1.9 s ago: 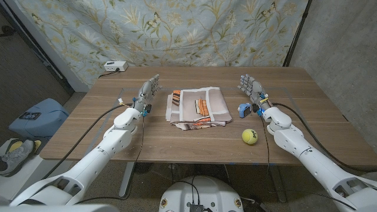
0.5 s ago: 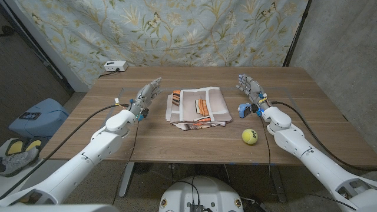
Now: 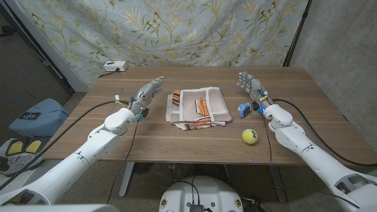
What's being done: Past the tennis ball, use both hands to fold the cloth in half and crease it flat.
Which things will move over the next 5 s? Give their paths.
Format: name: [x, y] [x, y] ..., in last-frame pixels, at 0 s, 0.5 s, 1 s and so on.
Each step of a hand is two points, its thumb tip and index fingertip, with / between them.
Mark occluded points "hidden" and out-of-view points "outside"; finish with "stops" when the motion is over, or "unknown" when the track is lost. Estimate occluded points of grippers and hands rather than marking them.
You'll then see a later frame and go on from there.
left robot hand: [163, 90]/[164, 77] [165, 88]/[167, 77] [166, 90]/[169, 78] [169, 92]/[170, 83] [170, 94]/[171, 85] [173, 98]/[176, 89] [177, 103]/[180, 92] [178, 105]/[181, 97] [178, 107]/[182, 101] [178, 110]/[182, 105] [177, 111]/[181, 107]
right robot hand: [237, 84]/[240, 72] [239, 81]/[242, 71] [240, 78]/[243, 68] [242, 78]/[244, 68] [242, 77]/[244, 67] [242, 76]/[245, 66] [243, 76]/[245, 65] [244, 76]/[245, 66] [245, 77]/[247, 67] stops

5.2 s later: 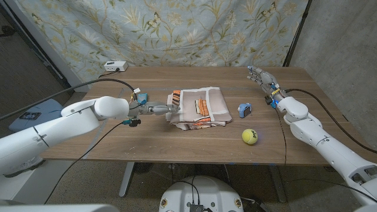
left robot hand: [176, 112]/[180, 108] [175, 114]/[180, 112] [174, 117]/[181, 115] stops
right robot hand: [247, 77]/[249, 67] [248, 75]/[249, 65] [247, 74]/[247, 64] [246, 73]/[246, 63] [246, 72]/[245, 62] [244, 73]/[242, 64] [242, 74]/[237, 67] [238, 75]/[232, 68] [234, 76]/[227, 70] [231, 77]/[224, 71] [229, 77]/[223, 72]

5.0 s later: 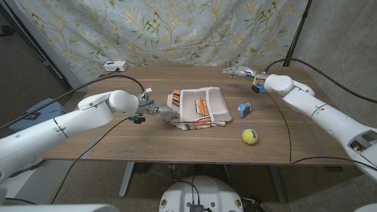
right robot hand: [229, 77]/[223, 72] [229, 78]/[222, 73] [228, 80]/[220, 77] [226, 81]/[218, 78] [225, 82]/[218, 79] [225, 83]/[218, 80] [224, 84]/[217, 82] [222, 86]/[218, 85] [221, 88]/[220, 86] stops

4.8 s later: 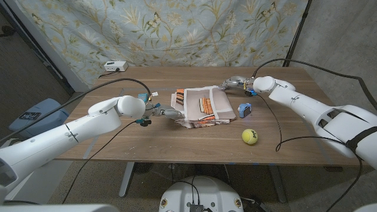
right robot hand: [220, 88]/[220, 86] [219, 88]/[220, 86] [216, 89]/[218, 86] [214, 89]/[217, 86] [213, 89]/[215, 85] [212, 88]/[214, 84] [210, 88]/[212, 83] [207, 87]/[210, 82] [203, 86]/[204, 80] [199, 83]/[200, 78] [196, 82]/[197, 77]

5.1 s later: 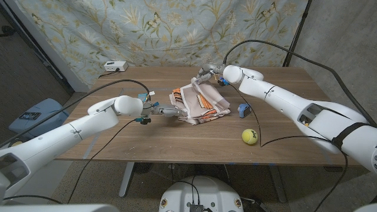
pink cloth with orange pattern: [199, 103] [198, 103] [196, 103] [195, 103] [194, 104] [193, 104] [192, 105] stops
right robot hand: [196, 82]/[197, 77] [192, 82]/[193, 77] [188, 83]/[189, 78] [185, 84]/[186, 79] [182, 85]/[183, 80] [180, 88]/[181, 82] [177, 90]/[178, 85] [174, 92]/[175, 86] [170, 93]/[171, 88] [167, 94]/[168, 89] [166, 93]/[168, 89]

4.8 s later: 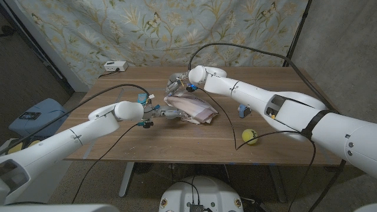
left robot hand: [181, 117]/[188, 116] [180, 116]/[187, 115] [178, 115]/[186, 114] [177, 114]/[185, 113] [179, 113]/[187, 112] [182, 111]/[191, 108] [186, 109]/[197, 107] [188, 110]/[199, 109] [186, 114]/[196, 112] [185, 115]/[195, 114] [184, 116]/[194, 115]
right robot hand: [166, 94]/[167, 90] [167, 93]/[168, 89] [168, 93]/[168, 89] [167, 93]/[166, 90] [168, 93]/[164, 90] [169, 91]/[164, 88] [173, 87]/[168, 85] [176, 84]/[172, 82] [178, 84]/[174, 82] [179, 86]/[175, 85] [179, 89]/[175, 88]

